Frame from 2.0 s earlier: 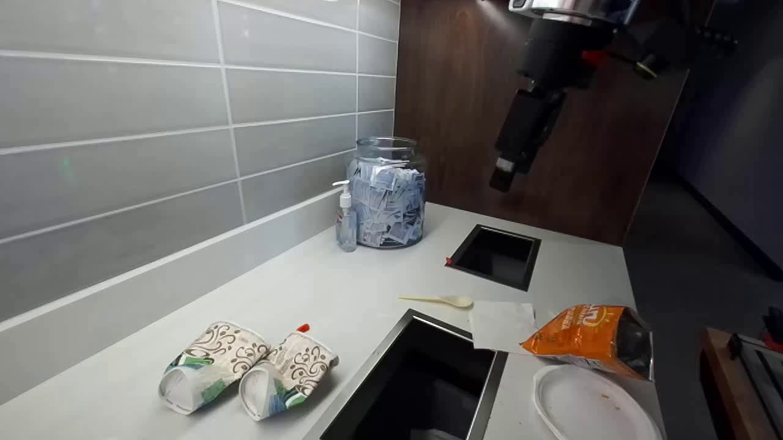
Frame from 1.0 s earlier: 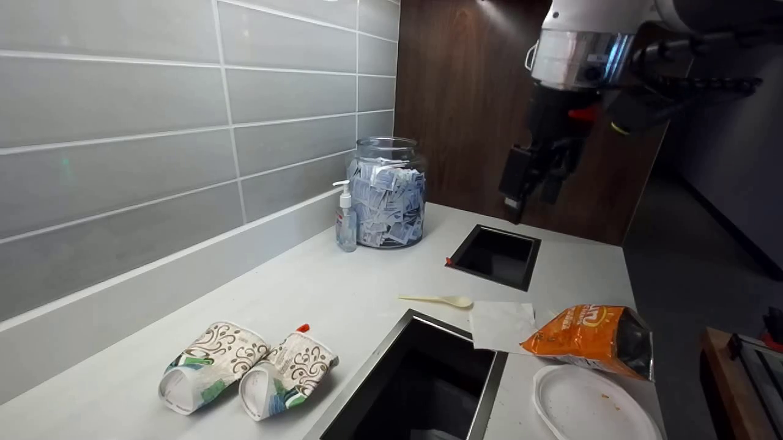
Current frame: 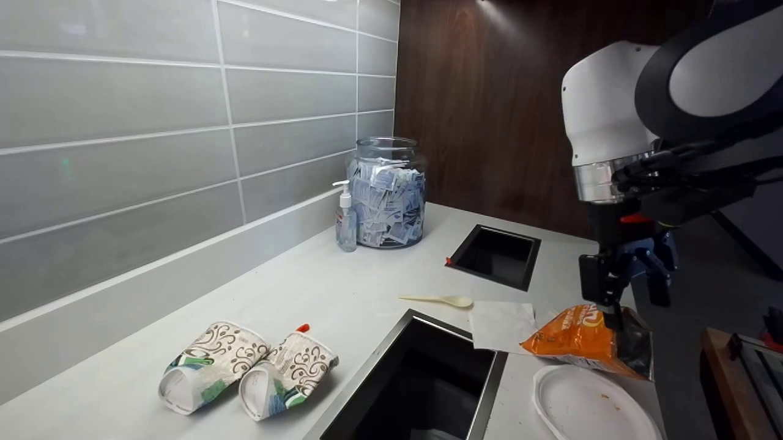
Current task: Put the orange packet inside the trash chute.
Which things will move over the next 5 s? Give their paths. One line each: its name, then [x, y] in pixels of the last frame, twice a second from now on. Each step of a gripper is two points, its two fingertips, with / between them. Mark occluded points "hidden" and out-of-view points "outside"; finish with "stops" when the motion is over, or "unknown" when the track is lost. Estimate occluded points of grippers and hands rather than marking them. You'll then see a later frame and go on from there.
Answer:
orange chip packet: [593, 339] [590, 340] [584, 340] [579, 338] [574, 336] [572, 334] [571, 331] [574, 332] [574, 332] [573, 332] [570, 324]
white plastic plate: [596, 411] [597, 412] [601, 415] [604, 418] [607, 421] stops
gripper: [658, 305]/[617, 328] [637, 326]/[595, 345] [627, 338]/[587, 357] [609, 338]/[572, 357] [601, 322]/[571, 346] [592, 312]/[564, 337] [591, 320]/[564, 346] [592, 326]/[566, 352] [587, 340]/[576, 351] [582, 346]/[581, 346] [578, 343]/[578, 343]

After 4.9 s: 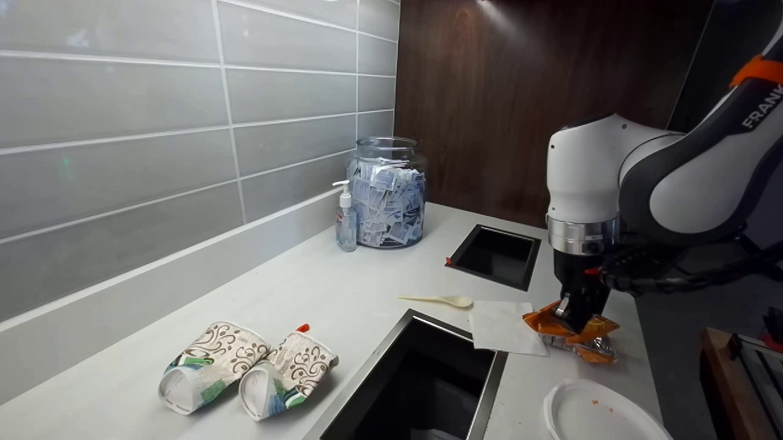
orange chip packet: [573, 331] [555, 279] [542, 268] [529, 261] [500, 276] [467, 298] [436, 317] [425, 317] [417, 377] [414, 438] hidden
gripper: [580, 345]/[580, 345] [558, 294]/[558, 294] [558, 257]/[558, 257] [541, 268]/[540, 268] [489, 316]/[488, 317] [460, 332]/[459, 332] [443, 335]/[443, 336] [435, 331]/[432, 335] [437, 317]/[421, 340] [440, 307]/[417, 340] [440, 308]/[417, 340]

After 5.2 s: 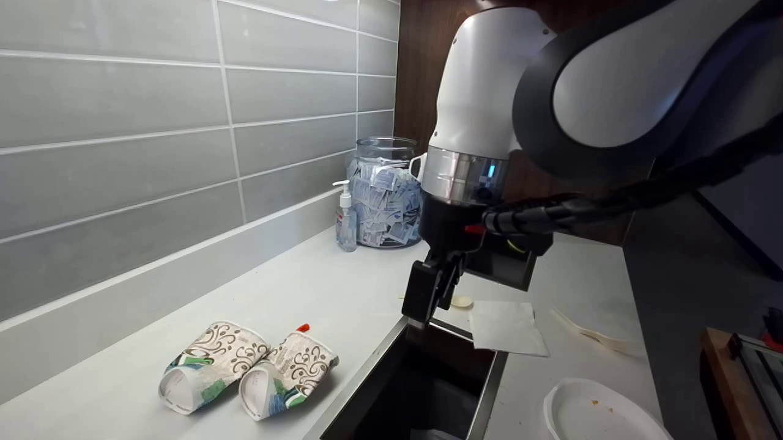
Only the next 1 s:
gripper: [440, 308]/[417, 341] [443, 288]/[419, 316] [477, 229]/[452, 244]

